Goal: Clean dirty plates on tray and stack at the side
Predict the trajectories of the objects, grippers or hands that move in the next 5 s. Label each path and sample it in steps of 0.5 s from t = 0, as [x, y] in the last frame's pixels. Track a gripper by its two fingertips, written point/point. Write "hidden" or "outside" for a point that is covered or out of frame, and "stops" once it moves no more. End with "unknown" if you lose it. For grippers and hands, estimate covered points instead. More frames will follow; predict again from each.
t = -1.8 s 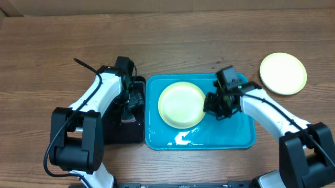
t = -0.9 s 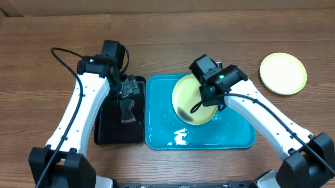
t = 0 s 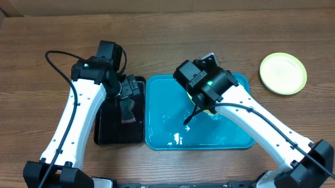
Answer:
yellow plate: [205, 91] [206, 89] [206, 87] [207, 85] [234, 83] [260, 81] [287, 79] [285, 76] [284, 74] stops
robot's left gripper: [107, 102]/[133, 92] [107, 103]/[133, 92] [107, 103]/[132, 93] [106, 103]/[132, 93] [107, 102]/[133, 92] [107, 101]/[133, 92] [107, 101]/[133, 91] [107, 100]/[133, 90] [107, 100]/[133, 90] [105, 97]/[131, 89] [79, 73]/[112, 63]
robot's right gripper: [227, 83]/[227, 83] [231, 74]/[231, 74] [226, 72]/[226, 72] [219, 77]/[219, 77] [217, 92]/[217, 92] [265, 75]/[265, 75] [306, 97]/[307, 97] [305, 91]/[305, 91] [291, 83]/[300, 98] [284, 61]/[303, 80] [253, 44]/[283, 47]

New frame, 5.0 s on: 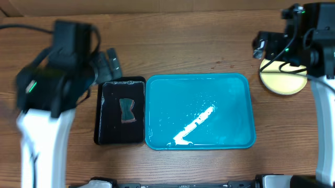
robot's left gripper: [79, 73]/[112, 63] [39, 109]/[79, 96] [39, 114]/[80, 100] [39, 114]/[80, 100] [39, 114]/[80, 100] [41, 123]/[82, 109] [36, 81]/[77, 69] [61, 77]/[93, 73] [65, 103]/[92, 100] [67, 106]/[91, 101] [78, 110]/[96, 102]
robot's right gripper: [253, 44]/[283, 47] [243, 48]/[276, 45] stops

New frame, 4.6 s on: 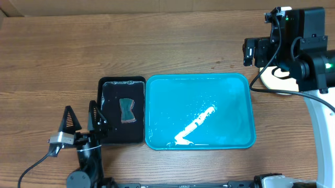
robot's left gripper: [70, 107]/[92, 101] [82, 113]/[100, 103] [86, 115]/[109, 107] [88, 113]/[115, 109] stops
robot's right gripper: [244, 48]/[276, 46] [244, 48]/[276, 45] [244, 48]/[276, 46] [244, 48]/[276, 45] [244, 48]/[276, 45] [244, 48]/[276, 45] [244, 48]/[276, 45] [244, 48]/[276, 46] [246, 38]/[280, 36] [254, 63]/[291, 57] [242, 102]/[273, 92]

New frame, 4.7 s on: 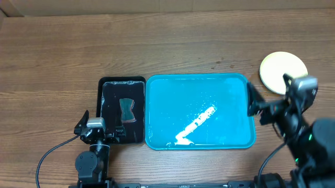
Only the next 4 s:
robot's right gripper: [248, 84]/[281, 76] [238, 109]/[268, 98] [235, 112]/[263, 100] [233, 110]/[261, 98] [232, 110]/[256, 104] stops

